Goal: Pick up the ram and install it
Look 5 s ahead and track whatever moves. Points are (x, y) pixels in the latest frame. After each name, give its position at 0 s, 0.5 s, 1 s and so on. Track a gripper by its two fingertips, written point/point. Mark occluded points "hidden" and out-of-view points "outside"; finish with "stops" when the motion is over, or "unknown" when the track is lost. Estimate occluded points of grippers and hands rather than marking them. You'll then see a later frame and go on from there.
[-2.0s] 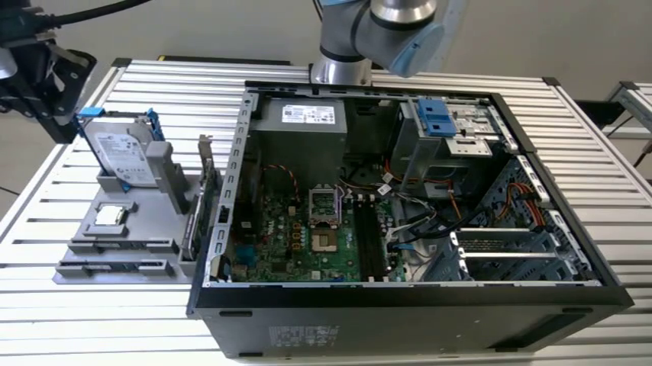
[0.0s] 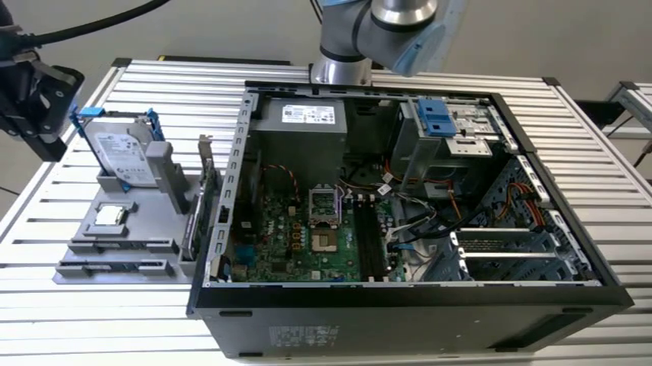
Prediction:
gripper: (58, 155)/(58, 155) (55, 160)/(55, 160) (52, 163)/(52, 163) (50, 167)/(50, 167) (48, 170)/(48, 170) (47, 170)/(47, 170) (47, 170)/(47, 170) (62, 167)/(25, 167) (87, 161)/outside stops

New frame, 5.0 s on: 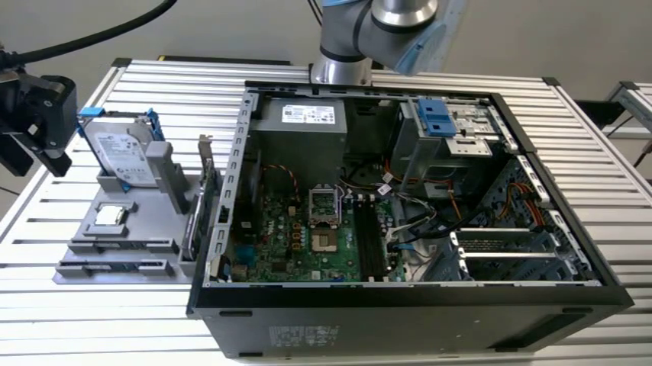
gripper: (86, 161)/outside (86, 164)/outside (85, 166)/outside (84, 169)/outside (83, 171)/outside (83, 173)/(1, 154) (82, 174)/(3, 153) (81, 175)/(5, 153) (80, 177)/(7, 152) stops

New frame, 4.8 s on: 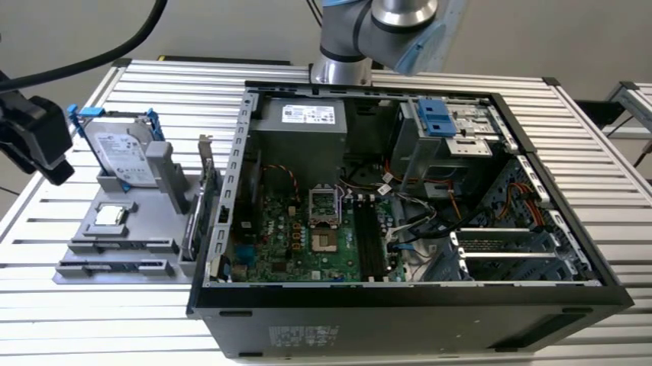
gripper: (79, 179)/(9, 151) (79, 180)/(11, 151) (78, 181)/(12, 150) (77, 182)/(14, 150) (76, 183)/(15, 150) (76, 184)/(17, 149) (75, 185)/(18, 149) (73, 187)/(21, 149) stops

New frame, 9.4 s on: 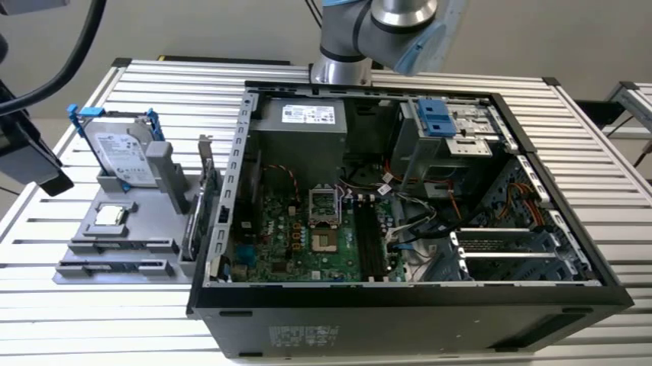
gripper: (64, 199)/(36, 148) (64, 200)/(37, 148) (63, 200)/(38, 148) (62, 201)/(39, 148) (60, 203)/(42, 148) (56, 205)/(45, 147) (54, 207)/(48, 147) (50, 209)/(52, 147) (47, 210)/(55, 147) (43, 212)/(58, 147) (39, 214)/(61, 148)

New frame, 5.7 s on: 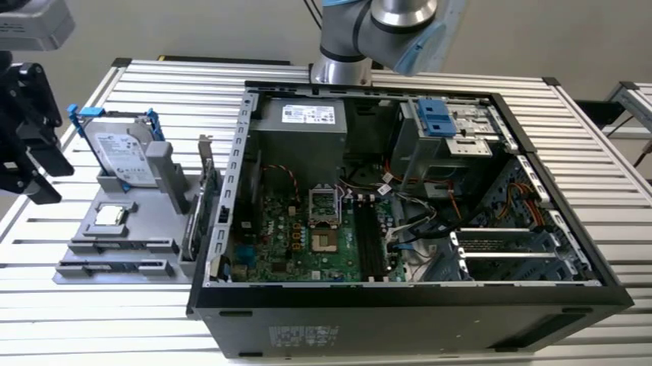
gripper: (31, 216)/(65, 149) (27, 217)/(69, 150) (23, 218)/(72, 150) (21, 218)/(73, 151) (21, 219)/(73, 151) (22, 219)/(74, 152) (25, 222)/(76, 154) (29, 225)/(78, 158) (33, 228)/(80, 161) (36, 230)/(82, 163) (40, 231)/(83, 166)

